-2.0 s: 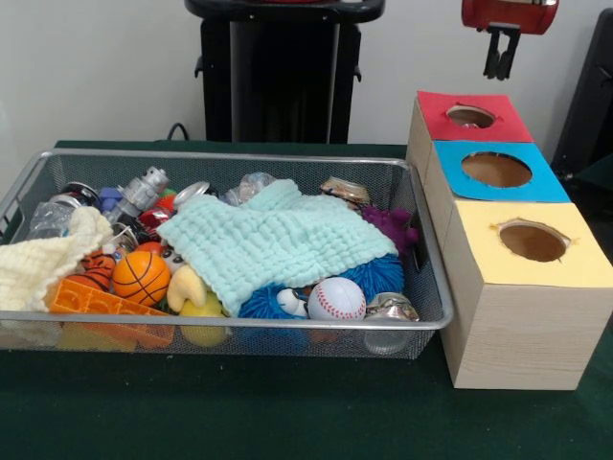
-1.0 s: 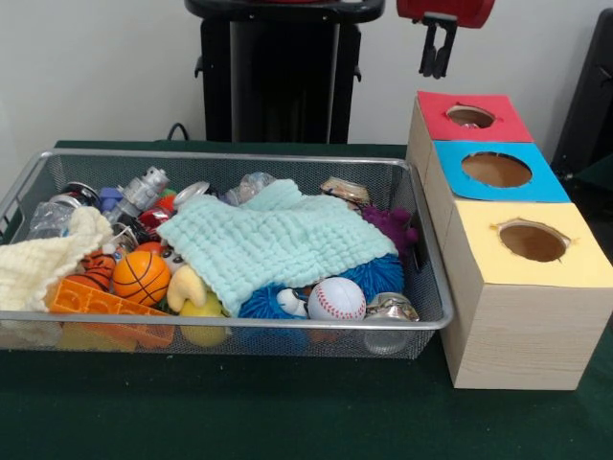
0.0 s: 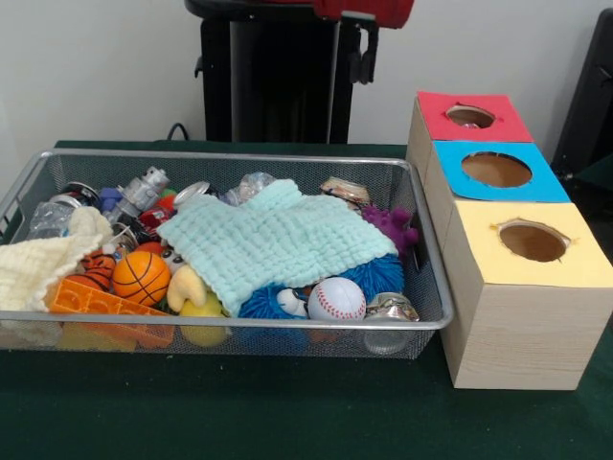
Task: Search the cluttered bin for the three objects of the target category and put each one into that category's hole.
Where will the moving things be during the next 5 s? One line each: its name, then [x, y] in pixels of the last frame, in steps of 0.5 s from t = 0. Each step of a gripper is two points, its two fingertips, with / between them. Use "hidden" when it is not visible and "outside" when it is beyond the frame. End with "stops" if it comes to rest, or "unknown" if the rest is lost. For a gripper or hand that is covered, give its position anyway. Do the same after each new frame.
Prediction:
mint green cloth: [272, 241] [272, 241] [272, 241] [272, 241] [272, 241] [272, 241] [273, 241] [272, 244] [271, 243] [261, 229] [254, 201]
green spiky rubber ball: hidden hidden hidden hidden hidden hidden hidden hidden hidden [300, 168] [290, 127]
gripper: [354, 80]/[354, 80] [327, 96]/[327, 96] [358, 102]/[322, 100] [354, 106]/[318, 104] [322, 145]/[287, 143] [334, 193]/[301, 194] [351, 218]/[320, 223] [333, 235]/[324, 236] [323, 236]/[323, 236] [291, 179]/[291, 179] [268, 120]/[268, 120]

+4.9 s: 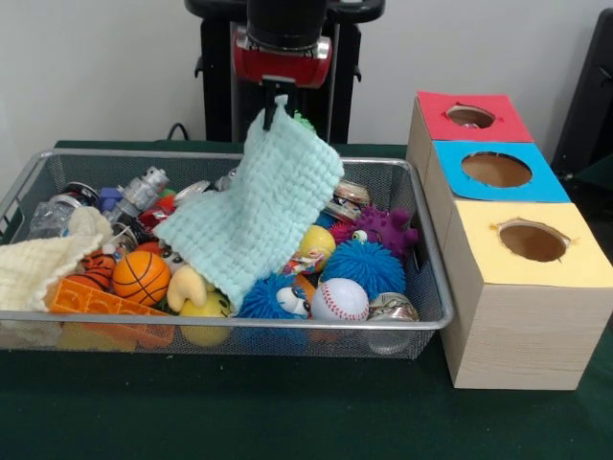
mint green cloth: [256, 207] [246, 175] [246, 125] [176, 69] [108, 61] [105, 99] [134, 136] [140, 175] [139, 181] [135, 180] [131, 190]
green spiky rubber ball: [292, 134] [280, 96] [271, 50] hidden hidden [128, 19] [146, 61] hidden [181, 139] [176, 134] [172, 144]
gripper: [275, 133]/[275, 133] [259, 99]/[259, 99] [248, 45]/[248, 45] outside outside [94, 5]/[94, 5] [123, 55]/[123, 55] [153, 117]/[153, 117] [167, 136]/[167, 136] [155, 135]/[155, 135] [141, 152]/[141, 152]

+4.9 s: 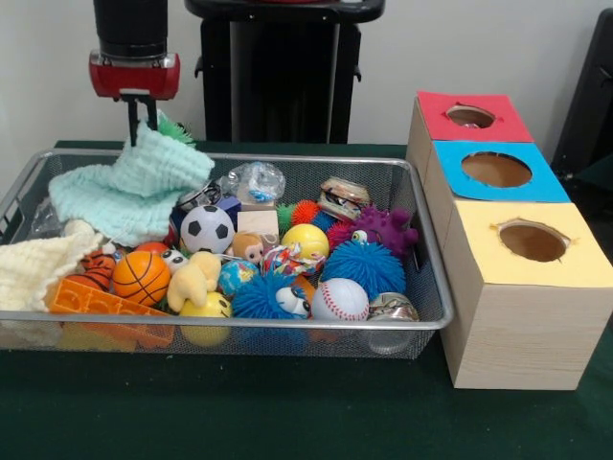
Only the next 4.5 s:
mint green cloth: [130, 188] [133, 195] [135, 199] [135, 201] [135, 201] [135, 200] [134, 195] stops
green spiky rubber ball: [170, 140] [177, 155] [182, 166] [184, 171] [183, 172] [183, 171] [183, 167] stops
gripper: [142, 147]/[142, 147] [152, 176]/[152, 176] [161, 195]/[161, 195] [172, 201]/[144, 204] [179, 208]/[146, 212] [179, 200]/[144, 204] [244, 168]/[206, 171] [319, 167]/[284, 171] [313, 209]/[279, 213] [301, 240]/[268, 246]

